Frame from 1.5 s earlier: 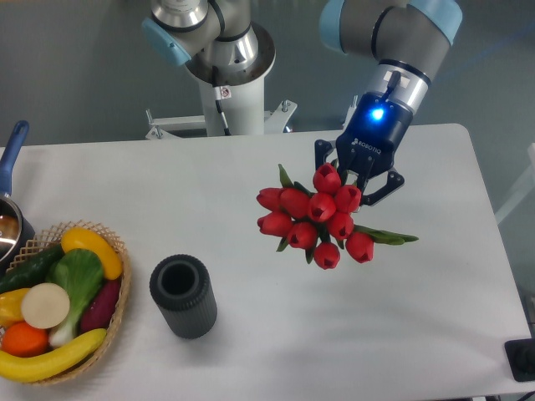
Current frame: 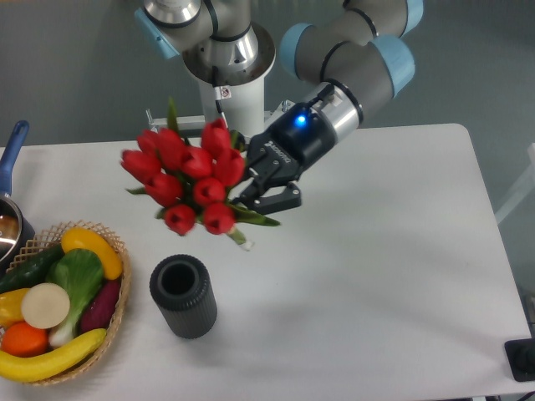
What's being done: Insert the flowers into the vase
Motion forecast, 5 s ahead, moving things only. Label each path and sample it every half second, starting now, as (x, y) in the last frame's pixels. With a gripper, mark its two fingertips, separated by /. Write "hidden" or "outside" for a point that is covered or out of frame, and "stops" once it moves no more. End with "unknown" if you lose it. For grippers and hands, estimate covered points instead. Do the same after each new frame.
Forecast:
red tulip bouquet: (192, 179) (167, 192) (141, 206) (115, 219) (127, 231) (139, 242) (150, 254) (157, 261) (162, 266) (158, 268) (152, 269)
gripper: (216, 219)/(201, 204) (156, 224)/(145, 205) (135, 247)/(125, 228) (140, 258)/(131, 239) (147, 268)/(138, 250) (154, 280)/(146, 263) (168, 280)/(159, 263) (174, 287)/(165, 270) (180, 289)/(170, 271) (188, 294)/(172, 265) (201, 299)/(175, 254)

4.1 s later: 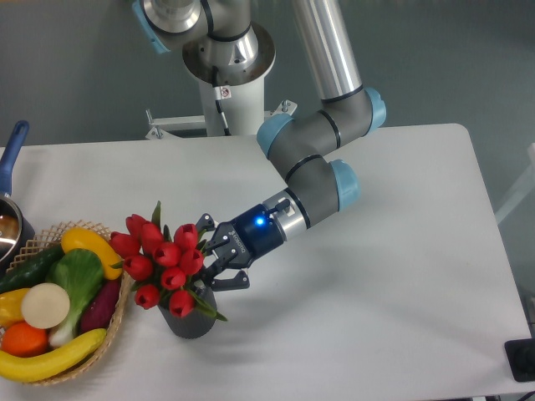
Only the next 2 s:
red tulip bouquet: (163, 267) (157, 268) (150, 270) (150, 268) (150, 262)
gripper: (180, 289)/(170, 271) (192, 297)/(172, 262) (223, 288)/(194, 246) (309, 264)/(270, 232) (409, 212)/(364, 194)

